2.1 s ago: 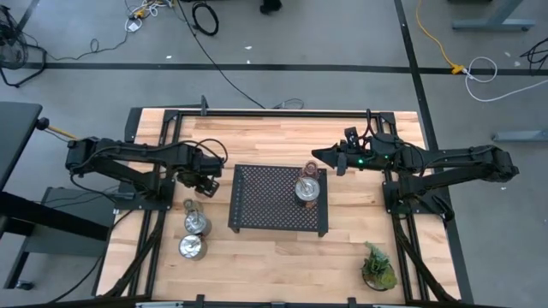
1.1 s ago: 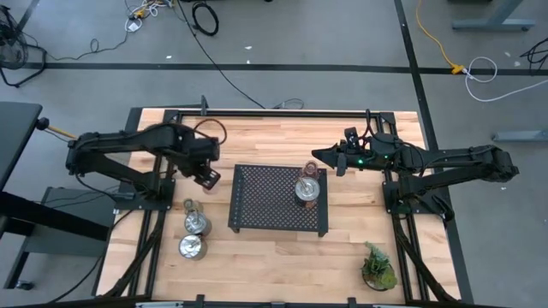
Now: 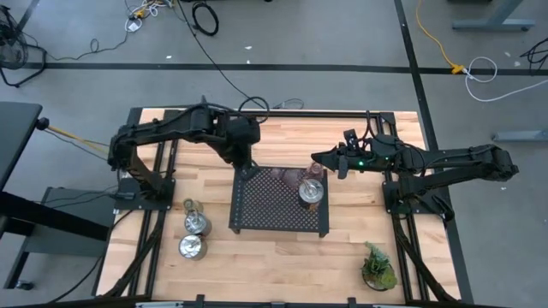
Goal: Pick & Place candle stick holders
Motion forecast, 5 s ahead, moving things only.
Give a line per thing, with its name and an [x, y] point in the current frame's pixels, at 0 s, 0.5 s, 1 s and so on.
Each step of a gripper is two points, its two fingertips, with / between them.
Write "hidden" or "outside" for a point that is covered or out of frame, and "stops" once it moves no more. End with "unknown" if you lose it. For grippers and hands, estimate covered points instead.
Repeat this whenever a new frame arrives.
robot's left gripper: [247, 164]/[247, 164] [254, 160]/[255, 160] [266, 172]/[268, 174] [268, 165]/[273, 172] [264, 172]/[269, 178] [263, 168]/[267, 173] [268, 171]/[271, 175] [270, 169]/[274, 173] [273, 171]/[277, 175] [278, 175]/[281, 179] [279, 176]/[280, 177]
robot's right gripper: [311, 157]/[311, 156] [311, 156]/[312, 155] [311, 160]/[311, 159] [311, 162]/[311, 161] [311, 171]/[311, 170] [311, 169]/[311, 168] [311, 159]/[311, 158] stops

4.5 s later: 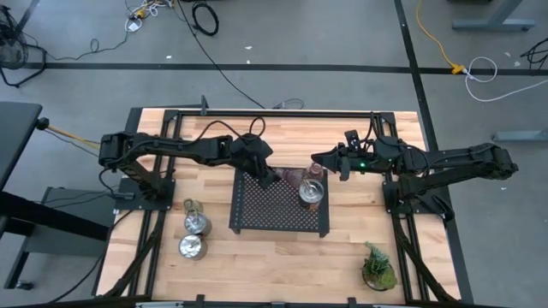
pink glass candle holder: [291, 177] [288, 176] [286, 175] [280, 171] [267, 159] [271, 169] [280, 173] [281, 174] [281, 175] [283, 173] [274, 171]
robot's left gripper: [278, 175]/[281, 179] [279, 176]/[280, 177] [279, 181]/[279, 181] [266, 175]/[266, 175] [249, 154]/[249, 154] [255, 165]/[255, 165] [264, 163]/[264, 163] [265, 164]/[265, 165] [265, 164]/[265, 166] [268, 162]/[268, 164] [269, 166]/[269, 169]

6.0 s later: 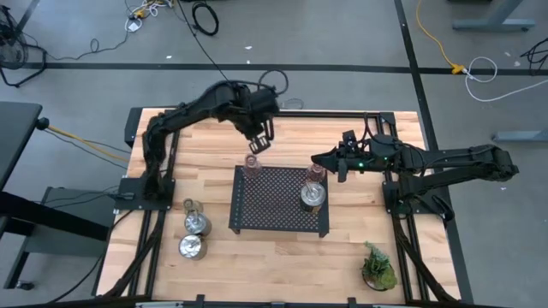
pink glass candle holder: [252, 167] [255, 170] [258, 173] [261, 175] [267, 177] [272, 176] [277, 175] stops
robot's left gripper: [256, 131]/[257, 133] [235, 147]/[235, 148] [243, 157]/[243, 157] [256, 163]/[256, 163] [261, 165]/[261, 166] [257, 178]/[257, 179] [272, 174]/[272, 175] [275, 170]/[275, 171] [222, 173]/[222, 174] [180, 195]/[181, 196] [179, 202]/[184, 206]

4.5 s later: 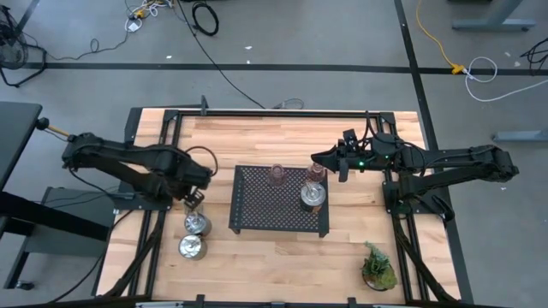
green glass candle holder: [193, 208] [193, 208] [193, 208] [193, 208] [193, 208] [193, 207] [193, 197] [211, 176] [239, 176] [250, 176] [254, 175]
robot's left gripper: [180, 195]/[181, 196] [179, 202]/[184, 206] [183, 198]/[190, 204] [186, 198]/[189, 201] [186, 197]/[190, 201] [186, 203]/[188, 205] [181, 192]/[182, 193] [200, 172]/[200, 173] [233, 172]/[234, 174] [242, 168]/[243, 169] [247, 166]/[248, 169]

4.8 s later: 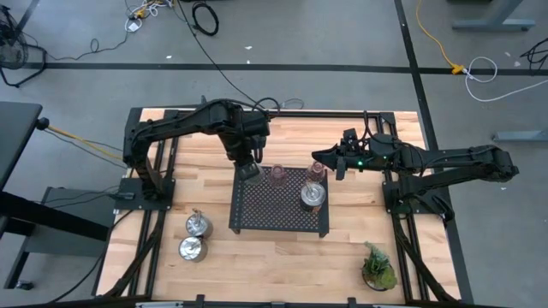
robot's left gripper: [247, 167]/[247, 169] [249, 166]/[250, 169] [251, 162]/[252, 165] [230, 154]/[231, 156] [187, 193]/[188, 194] [204, 195]/[205, 196] [197, 199]/[207, 206] [187, 221]/[205, 232] [187, 222]/[206, 231] [190, 223]/[209, 231] [184, 223]/[205, 229]
robot's right gripper: [311, 155]/[312, 154] [311, 155]/[312, 154] [311, 155]/[312, 154] [312, 156]/[312, 155] [311, 161]/[311, 160] [315, 184]/[315, 183] [321, 177]/[319, 176] [335, 179]/[332, 178] [338, 186]/[335, 184] stops

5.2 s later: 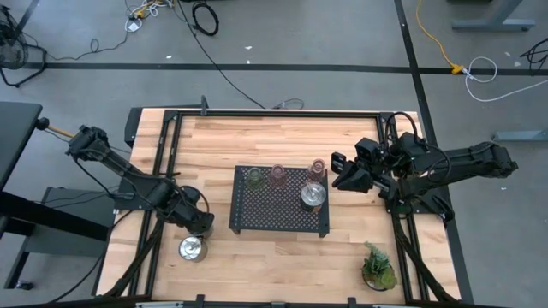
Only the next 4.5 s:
silver metal candle holder: [199, 226] [199, 226] hidden hidden [198, 229] [209, 225] [222, 220] [247, 209] [267, 202] [272, 202]
robot's left gripper: [184, 222]/[205, 228] [185, 223]/[206, 231] [190, 225]/[210, 233] [193, 224]/[210, 232] [187, 224]/[205, 234] [185, 219]/[205, 230] [198, 214]/[217, 224] [241, 198]/[257, 212] [263, 195]/[278, 209] [266, 194]/[281, 209]
robot's right gripper: [336, 187]/[333, 185] [335, 186]/[332, 184] [335, 186]/[332, 184] [330, 189]/[328, 187] [328, 187]/[325, 185] [326, 181]/[323, 180] [325, 181]/[323, 180] stops

